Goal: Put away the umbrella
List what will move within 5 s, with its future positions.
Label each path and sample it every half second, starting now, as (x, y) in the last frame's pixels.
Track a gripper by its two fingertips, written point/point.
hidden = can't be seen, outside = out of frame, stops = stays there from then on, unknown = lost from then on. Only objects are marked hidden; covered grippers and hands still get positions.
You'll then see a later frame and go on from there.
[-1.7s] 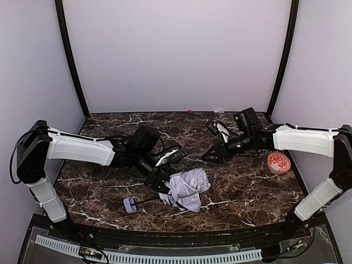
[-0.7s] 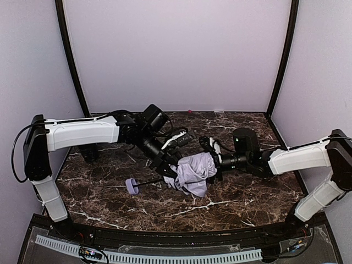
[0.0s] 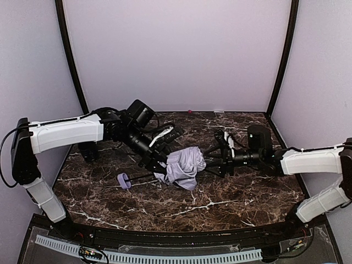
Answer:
lavender folding umbrella: (175, 169) (175, 167) (176, 165) (176, 165) (175, 156) (172, 140) (172, 142) (173, 152) (175, 167) (179, 196) (176, 189)
robot's left gripper: (179, 170)/(176, 174) (178, 167)/(175, 172) (178, 167)/(175, 172) (180, 166)/(176, 171) (178, 167)/(175, 173) (174, 152)/(175, 158) (168, 133)/(171, 138) (176, 149)/(178, 156) (179, 164)/(180, 171) (180, 195)/(179, 202) (176, 199)/(174, 205)
robot's right gripper: (202, 168)/(204, 155) (193, 165)/(193, 165) (193, 176)/(193, 156) (186, 170)/(186, 164) (208, 138)/(208, 138) (203, 145)/(203, 145) (181, 167)/(181, 167) (183, 148)/(183, 147) (183, 157)/(184, 157) (185, 160)/(188, 161) (190, 145)/(193, 145)

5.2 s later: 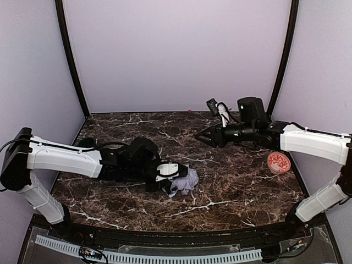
lavender folding umbrella: (174, 179) (176, 135) (179, 135) (189, 133) (199, 132) (209, 131) (205, 137) (199, 136) (198, 138) (200, 139) (202, 137)
robot's left gripper: (173, 176)/(174, 184) (175, 132)/(178, 140) (180, 133)/(183, 141) (183, 136)/(186, 144) (175, 132)/(183, 155) (161, 140)/(172, 163) (177, 134)/(181, 160) (192, 146)/(192, 153) (188, 148)/(189, 152) (183, 136)/(185, 141) (181, 133)/(184, 138)
robot's right gripper: (196, 137)/(201, 133) (202, 137)/(203, 117) (180, 139)/(181, 119) (176, 132)/(175, 119) (183, 126)/(184, 120) (201, 119)/(205, 114) (198, 128)/(198, 120) (199, 125)/(196, 116) (200, 138)/(194, 112) (205, 151)/(202, 118) (205, 155)/(202, 122)

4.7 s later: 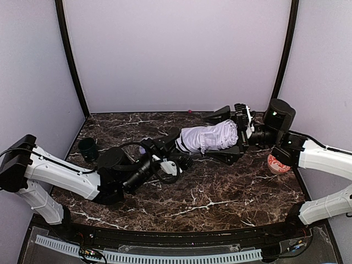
lavender folding umbrella: (201, 138) (202, 136) (206, 141) (203, 139) (213, 120) (222, 90) (208, 136) (200, 114) (238, 57) (206, 143) (197, 148)
robot's left gripper: (182, 133)/(184, 137) (182, 135)/(185, 140) (193, 150)/(194, 155) (196, 149)/(196, 154) (171, 129)/(182, 154) (151, 124)/(166, 146) (149, 125)/(164, 146) stops
robot's right gripper: (205, 152)/(202, 119) (208, 158)/(202, 124) (212, 150)/(203, 114) (201, 139)/(198, 127) (203, 123)/(205, 114) (217, 78)/(224, 73) (199, 141)/(204, 136) (191, 123)/(196, 118) (241, 30)/(248, 27) (193, 156)/(197, 153) (189, 149)/(191, 144)

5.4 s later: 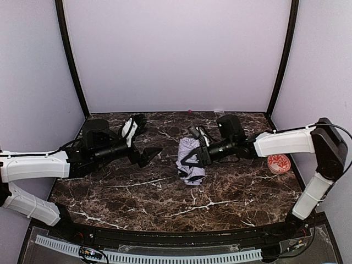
lavender folding umbrella: (190, 161) (193, 167) (195, 172) stops
robot's left gripper: (147, 129)/(162, 149) (146, 130)/(161, 149) (146, 131)/(161, 150) (146, 131)/(160, 150) (136, 128)/(152, 143) (90, 133)/(109, 135) (77, 143)/(96, 143) (76, 143)/(96, 144) (79, 142)/(98, 144) stops
robot's right gripper: (182, 162)/(185, 161) (181, 167)/(191, 171) (191, 161)/(206, 163) (195, 169)/(205, 171) (210, 140)/(225, 142) (267, 132)/(285, 137) (268, 140)/(285, 145) (268, 137)/(286, 142) (268, 139)/(286, 143) (270, 137)/(288, 140) (267, 137)/(285, 139)

